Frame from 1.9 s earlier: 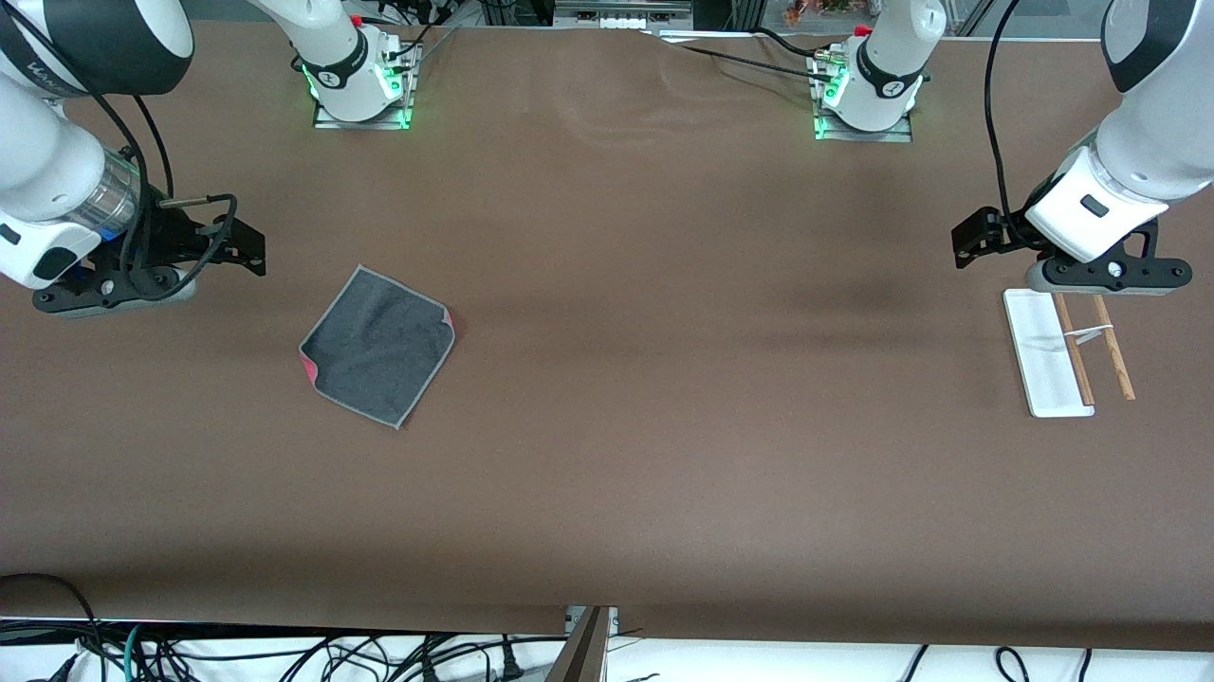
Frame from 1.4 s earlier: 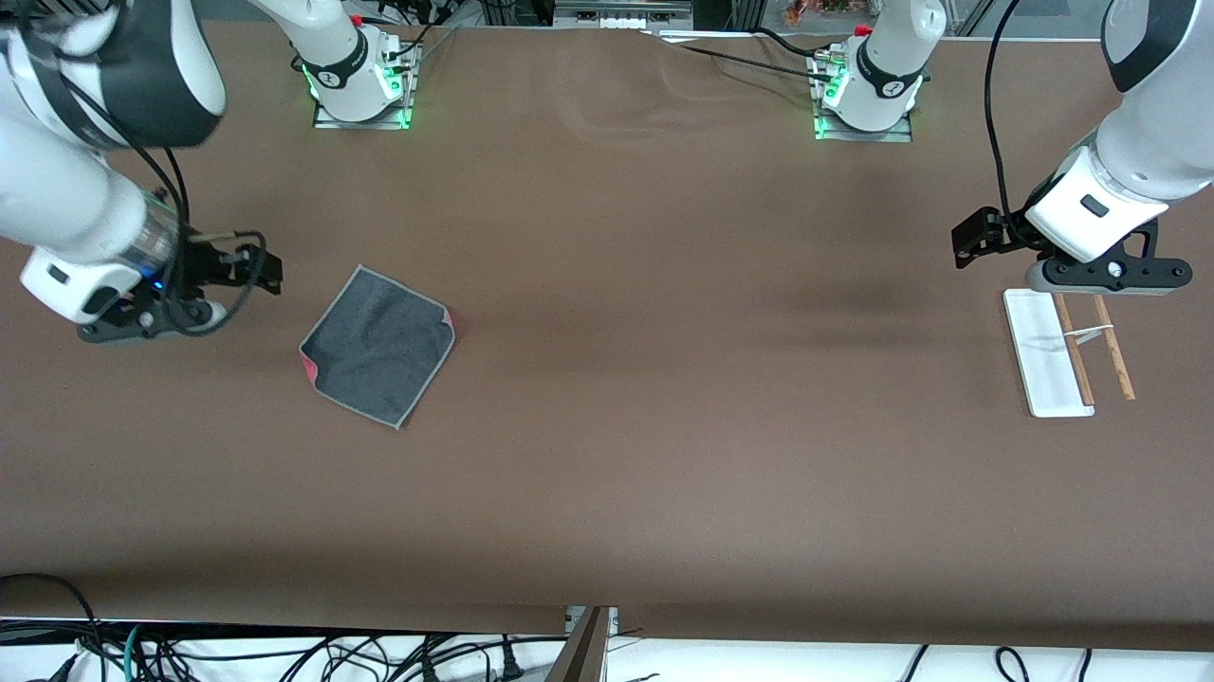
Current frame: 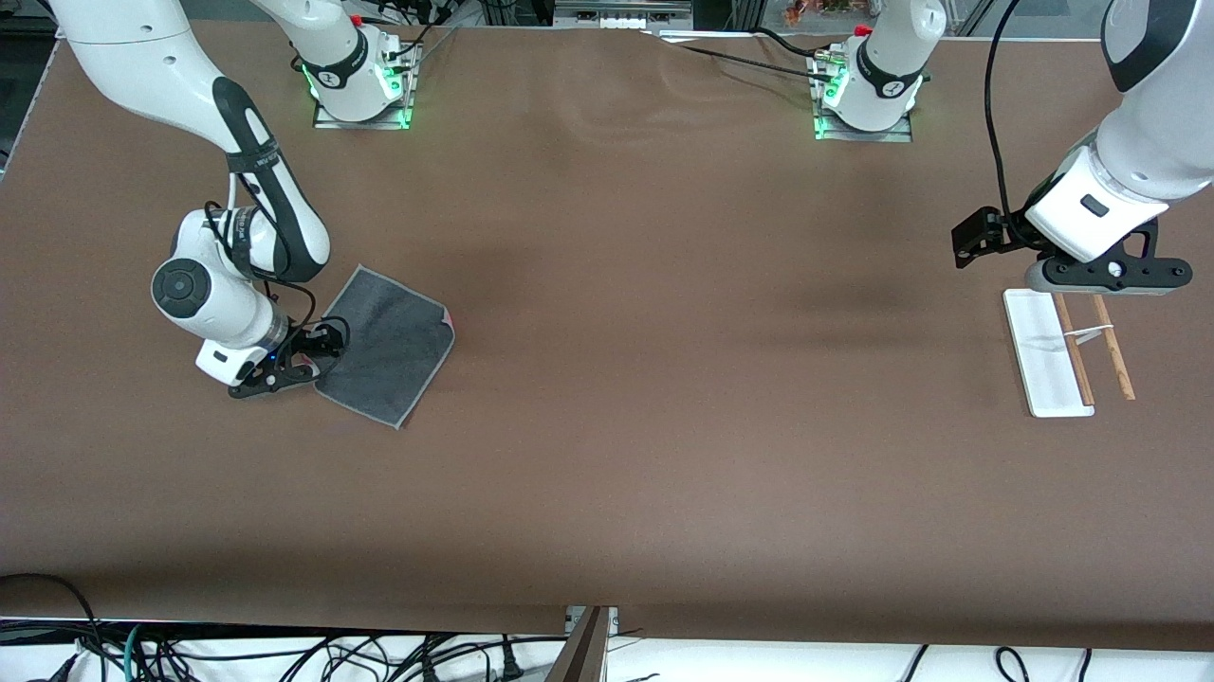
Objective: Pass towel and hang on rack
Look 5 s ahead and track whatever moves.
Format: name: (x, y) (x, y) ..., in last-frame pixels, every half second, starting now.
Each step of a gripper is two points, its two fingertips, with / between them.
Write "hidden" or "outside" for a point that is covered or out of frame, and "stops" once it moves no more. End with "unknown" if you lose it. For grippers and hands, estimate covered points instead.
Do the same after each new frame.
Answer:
grey and pink towel: (377, 347) (378, 347) (373, 351) (348, 373) (431, 335) (526, 293) (624, 257) (669, 245) stops
robot's left gripper: (961, 256)/(1039, 256) (961, 256)/(1039, 256) (961, 256)/(1039, 256) (961, 254)/(1038, 254) (961, 252)/(1038, 253) (926, 236)/(997, 249) (852, 214)/(910, 242) (806, 207)/(837, 259) (773, 235)/(779, 299) (723, 262)/(718, 328) (681, 270)/(673, 326)
robot's right gripper: (288, 364)/(332, 352) (297, 362)/(311, 358) (297, 361)/(298, 361) (292, 341)/(293, 341) (370, 293)/(371, 293) (501, 238)/(502, 238) (623, 199)/(624, 199) (677, 183)/(678, 183) stops

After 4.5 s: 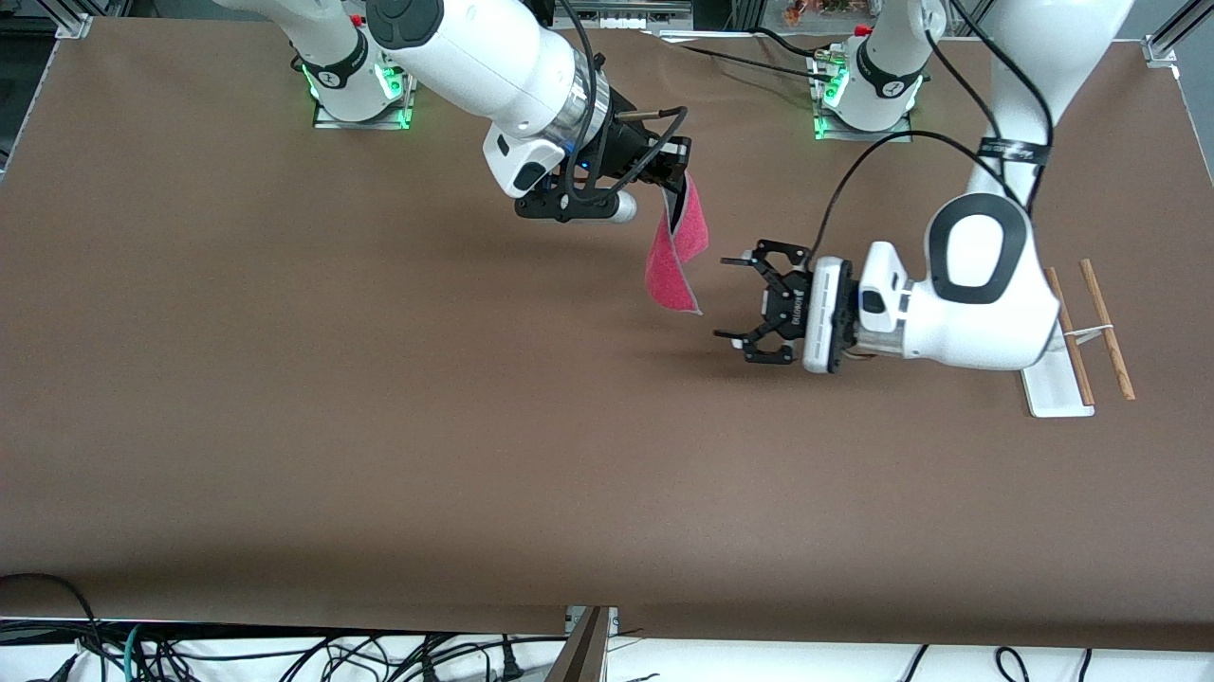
grey and pink towel: (675, 246) (670, 248) (670, 246) (670, 244) (653, 331) (700, 345) (822, 342) (928, 342) (1019, 342) (1096, 341) (1092, 339)
robot's left gripper: (723, 262)/(718, 328) (681, 270)/(673, 326) (657, 285)/(653, 303) (658, 296)/(657, 297) (659, 298)/(659, 299) (705, 314)/(704, 315) (844, 324)/(844, 325) (1012, 320)/(1012, 321) (1177, 303)/(1177, 304) (1209, 304)/(1209, 305) (1191, 311)/(1192, 312)
robot's right gripper: (677, 185)/(679, 185) (677, 186)/(679, 186) (677, 186)/(679, 186) (677, 186)/(679, 186) (646, 194)/(689, 196) (506, 258)/(571, 259) (281, 310)/(339, 298) (170, 250)/(245, 244) (175, 230)/(250, 224) (163, 232)/(236, 233) (165, 233)/(238, 233)

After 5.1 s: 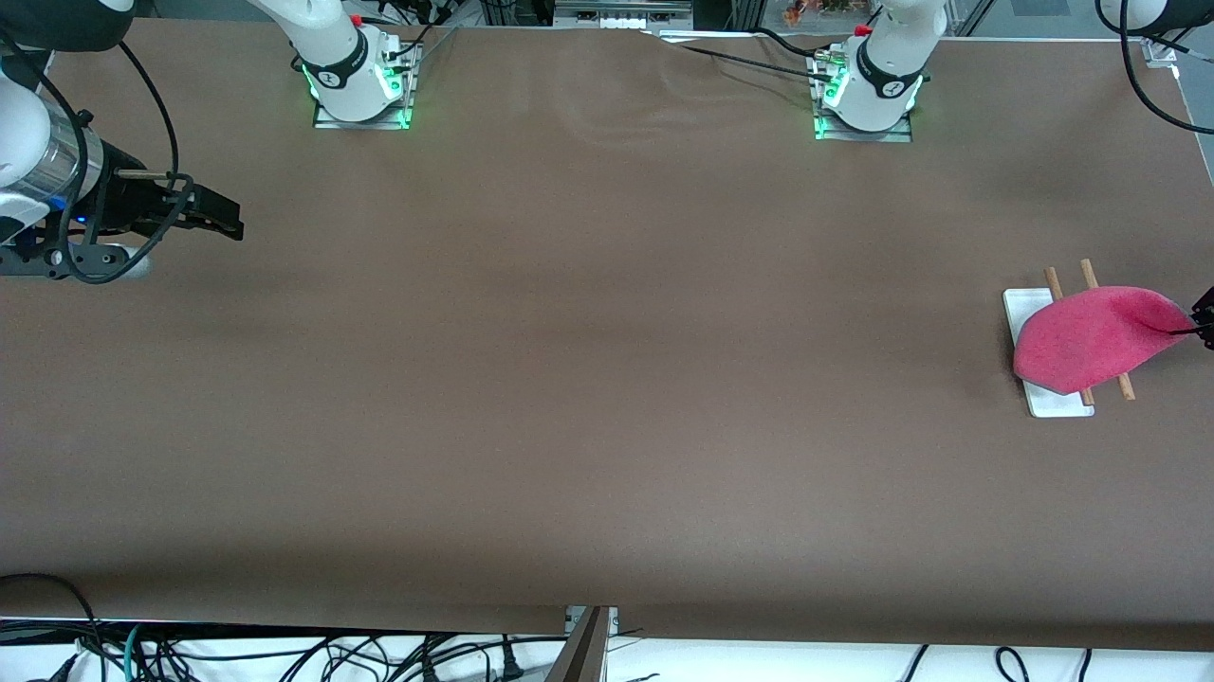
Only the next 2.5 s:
robot's left gripper: (1190, 311)/(1191, 313) (1187, 300)/(1203, 338) outside (1184, 297)/outside (1047, 316)/(1095, 370) (1004, 271)/(1078, 286)

